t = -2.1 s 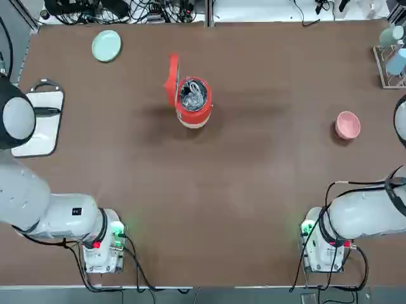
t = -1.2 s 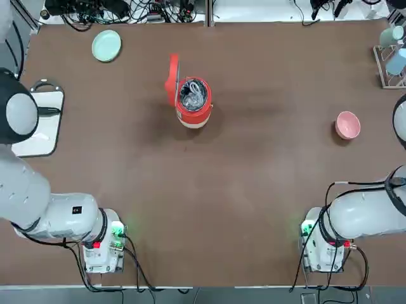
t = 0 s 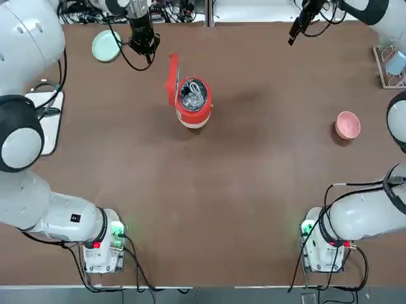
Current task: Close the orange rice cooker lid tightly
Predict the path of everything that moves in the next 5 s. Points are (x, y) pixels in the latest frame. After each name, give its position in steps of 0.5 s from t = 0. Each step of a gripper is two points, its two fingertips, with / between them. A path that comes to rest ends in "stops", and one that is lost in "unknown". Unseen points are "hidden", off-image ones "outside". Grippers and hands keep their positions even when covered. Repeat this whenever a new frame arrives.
orange rice cooker lid: (173, 80) (177, 81) (187, 85) (189, 87) (191, 89) stops
left gripper: (148, 63)/(151, 62) (166, 68)/(168, 67) (183, 77)/(186, 75) (187, 81)/(190, 79) (191, 85)/(194, 84) (183, 73)/(192, 71) (155, 35)/(180, 31) outside outside outside outside
right gripper: (291, 44)/(292, 34) (286, 54)/(289, 38) (280, 67)/(278, 47) (269, 80)/(266, 61) (258, 94)/(254, 74) (245, 104)/(242, 86) (231, 108)/(230, 94) (225, 112)/(225, 97) (221, 113)/(221, 98) (218, 109)/(219, 95) (218, 106)/(219, 92)

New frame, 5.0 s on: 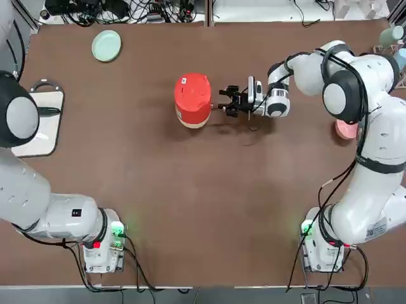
right gripper: (218, 106)/(219, 92) (216, 107)/(218, 92) (214, 107)/(217, 93) (212, 107)/(215, 94) (212, 108)/(213, 96) (212, 108)/(213, 97) (212, 108)/(212, 99) (211, 107)/(212, 100) (212, 108)/(213, 99) (212, 109)/(214, 97) (221, 103)/(222, 87)

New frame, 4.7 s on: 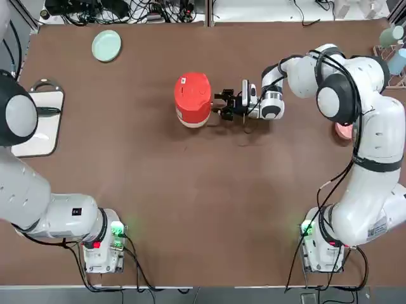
right gripper: (213, 110)/(214, 96) (226, 98)/(227, 81) (239, 86)/(239, 67) (256, 70)/(256, 51) (272, 50)/(275, 38) (281, 36)/(289, 30) (287, 26)/(302, 25) (292, 22)/(309, 23) (309, 19)/(329, 17) (324, 17)/(345, 12) (332, 13)/(354, 8)

